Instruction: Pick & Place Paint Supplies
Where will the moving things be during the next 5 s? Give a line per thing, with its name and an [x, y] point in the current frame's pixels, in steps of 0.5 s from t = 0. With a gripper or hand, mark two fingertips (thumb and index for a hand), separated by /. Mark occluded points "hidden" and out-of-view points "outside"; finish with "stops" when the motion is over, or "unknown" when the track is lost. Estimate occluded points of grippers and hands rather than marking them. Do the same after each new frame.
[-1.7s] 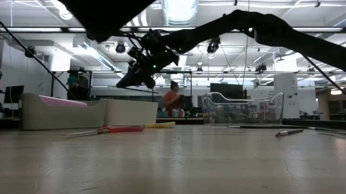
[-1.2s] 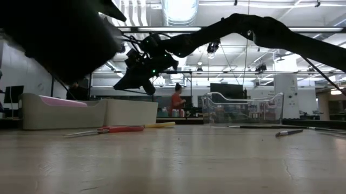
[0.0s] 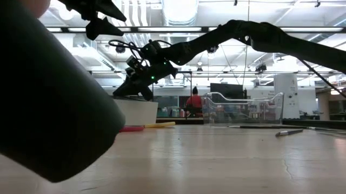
dark cylindrical bottle: [38, 89] [33, 75] hidden hidden hidden hidden hidden hidden hidden hidden hidden
robot's right gripper: [114, 91]/[114, 91] [115, 92]/[113, 90] [118, 84]/[117, 82] [135, 75]/[133, 76] [142, 75]/[141, 76] [146, 65]/[146, 66] [160, 51]/[160, 51] [181, 52]/[181, 52] [226, 65]/[226, 65] [254, 80]/[254, 80] [256, 85]/[256, 86]

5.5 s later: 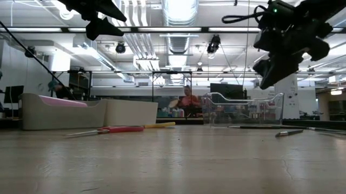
black paintbrush with silver ferrule: [290, 133] [290, 133] [290, 133] [290, 133] [290, 133] [289, 133] [288, 133] [287, 133] [286, 132] [275, 125] [249, 108]
robot's right gripper: [263, 86]/[263, 86] [279, 104]/[279, 104] [285, 109]/[279, 109] [289, 114]/[282, 114] [291, 121]/[283, 121] [294, 137]/[285, 137] [292, 140]/[288, 140] [289, 139]/[287, 139] [283, 135]/[282, 135] [280, 131]/[279, 131] [273, 123]/[272, 123]

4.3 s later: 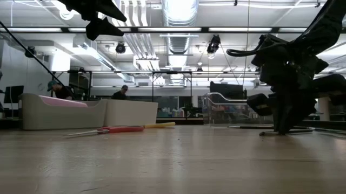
black paintbrush with silver ferrule: [285, 132] [259, 115] [233, 98] [207, 80] [169, 83] [151, 85] [137, 88] hidden hidden hidden hidden
dark cylindrical bottle: hidden hidden hidden hidden hidden hidden [162, 2] [130, 20] [97, 40] [93, 48] [115, 23]
human hand: outside outside outside outside outside outside outside outside [132, 5]/[10, 12] [133, 12]/[4, 13] outside
robot's right gripper: [281, 132]/[280, 132] [276, 128]/[275, 128] [252, 104]/[251, 104] [201, 77]/[201, 77] [161, 79]/[161, 78] [144, 82]/[143, 82] [129, 85]/[129, 84] [123, 88]/[123, 88] [123, 99]/[123, 99] [123, 98]/[122, 97] [123, 98]/[121, 95]

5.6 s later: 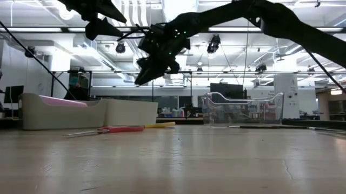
robot's right gripper: [140, 81]/[137, 81] [149, 76]/[148, 76] [157, 74]/[156, 75] [175, 47]/[175, 48] [219, 46]/[219, 47] [241, 68]/[241, 69] [240, 89]/[240, 89] [252, 102]/[252, 101] [255, 117]/[255, 115] [252, 127]/[252, 124] [249, 129]/[249, 127]

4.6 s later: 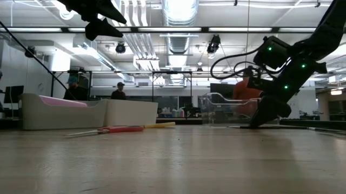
fine-tipped black paintbrush: [255, 127] [256, 128] [258, 128] [263, 128] [264, 129] [264, 129] [264, 129] [265, 129] [266, 129] [268, 129] [253, 118]
robot's right gripper: [251, 127]/[251, 125] [250, 131]/[250, 129] [250, 127]/[248, 127] [247, 119]/[244, 117] [268, 125]/[262, 123] [265, 130]/[259, 127] [264, 137]/[258, 134] [265, 138]/[259, 135] [265, 137]/[263, 136] [258, 131]/[258, 131] [247, 121]/[247, 122]

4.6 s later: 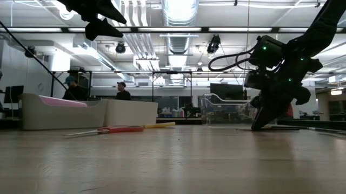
fine-tipped black paintbrush: [268, 129] [250, 115] [231, 100] [209, 88] [175, 85] [154, 88] [142, 94] hidden hidden hidden hidden
dark cylindrical bottle: hidden hidden hidden hidden hidden hidden [219, 30] [190, 46] [154, 61] hidden hidden
human hand: outside outside outside outside outside outside [162, 1]/[141, 4] [123, 5]/[98, 15] [75, 6]/[44, 20] outside outside
robot's right gripper: [256, 130]/[256, 130] [246, 121]/[246, 121] [238, 111]/[238, 111] [197, 82]/[197, 82] [163, 78]/[162, 78] [142, 81]/[142, 81] [130, 86]/[130, 86] [127, 96]/[127, 95] [125, 96]/[125, 96] [126, 94]/[124, 93] [147, 78]/[146, 79]

